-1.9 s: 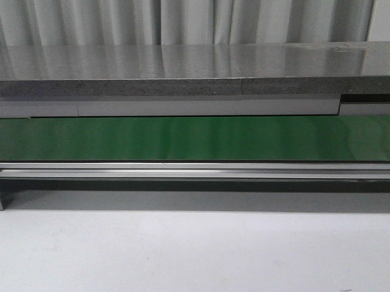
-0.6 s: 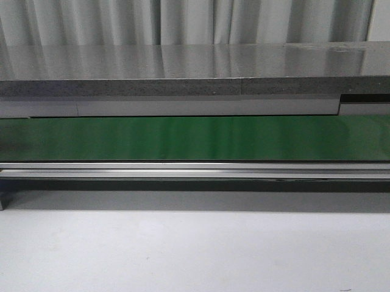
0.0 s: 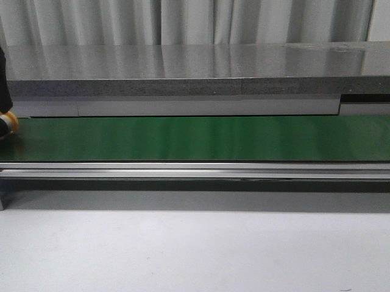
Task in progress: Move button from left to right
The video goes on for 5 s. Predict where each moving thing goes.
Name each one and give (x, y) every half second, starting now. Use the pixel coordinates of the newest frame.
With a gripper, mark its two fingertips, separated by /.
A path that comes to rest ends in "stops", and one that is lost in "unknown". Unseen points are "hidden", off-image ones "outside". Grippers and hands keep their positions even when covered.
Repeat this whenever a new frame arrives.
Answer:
yellow-capped black push button: (1, 129) (13, 132) (38, 133) (64, 133) (91, 133) (118, 133) (145, 133) (172, 133) (199, 133) (227, 133) (255, 132)
robot's right gripper: outside outside outside outside outside outside outside outside outside outside (368, 75)/outside

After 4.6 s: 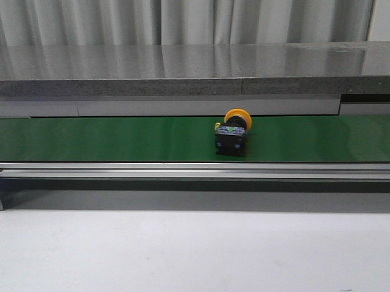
yellow-capped black push button: (233, 133) (260, 132) (287, 132) (303, 131) (369, 54) hidden hidden hidden hidden hidden hidden
robot's right gripper: outside (339, 88)/outside (269, 107)/(313, 111) (282, 140)/(309, 139) (358, 56)/(388, 52) outside outside outside outside outside outside

